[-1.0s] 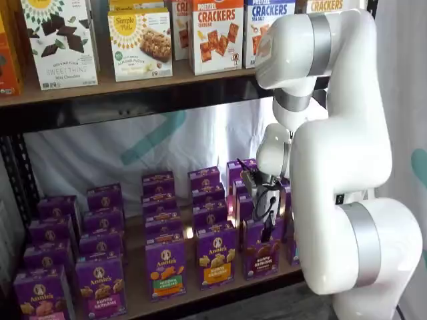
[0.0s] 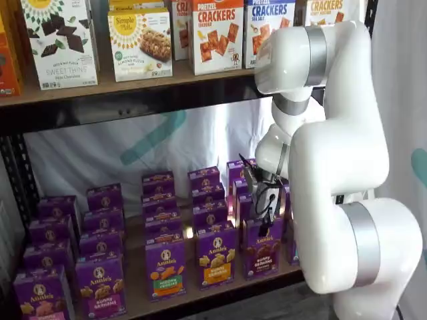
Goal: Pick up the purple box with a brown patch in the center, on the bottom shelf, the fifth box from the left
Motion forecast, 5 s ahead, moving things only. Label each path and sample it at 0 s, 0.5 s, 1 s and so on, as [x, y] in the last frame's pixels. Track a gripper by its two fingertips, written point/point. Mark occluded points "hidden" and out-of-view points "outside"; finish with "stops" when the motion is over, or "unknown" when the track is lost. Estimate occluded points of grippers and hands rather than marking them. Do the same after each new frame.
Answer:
robot gripper: [262, 237]/[259, 226] [263, 239]/[260, 228] [263, 242]/[260, 230] [262, 243]/[260, 232] [262, 243]/[260, 233] [263, 243]/[260, 233] [263, 243]/[260, 234] [264, 244]/[262, 234] [266, 244]/[263, 234] [267, 242]/[265, 233] [269, 241]/[266, 232]

